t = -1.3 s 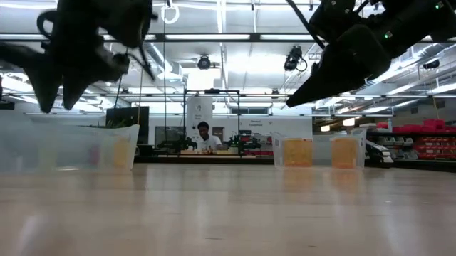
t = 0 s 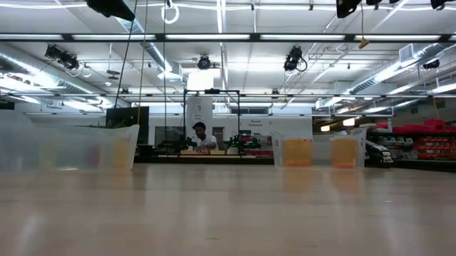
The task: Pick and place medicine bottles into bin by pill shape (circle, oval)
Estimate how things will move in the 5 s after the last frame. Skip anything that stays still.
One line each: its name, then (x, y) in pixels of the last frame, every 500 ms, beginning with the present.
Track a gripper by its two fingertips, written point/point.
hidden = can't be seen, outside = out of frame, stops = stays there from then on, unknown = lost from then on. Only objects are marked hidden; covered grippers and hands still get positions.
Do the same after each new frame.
robot's left gripper: (132, 18)/(128, 14) (124, 17)/(122, 14) (115, 9)/(112, 6) (104, 32)/(101, 29) (81, 33)/(80, 32) (58, 21)/(58, 21) stops
robot's right gripper: outside (332, 15)/(332, 15) (360, 6)/(360, 6) (361, 27)/(361, 27) (360, 31)/(360, 31) stops

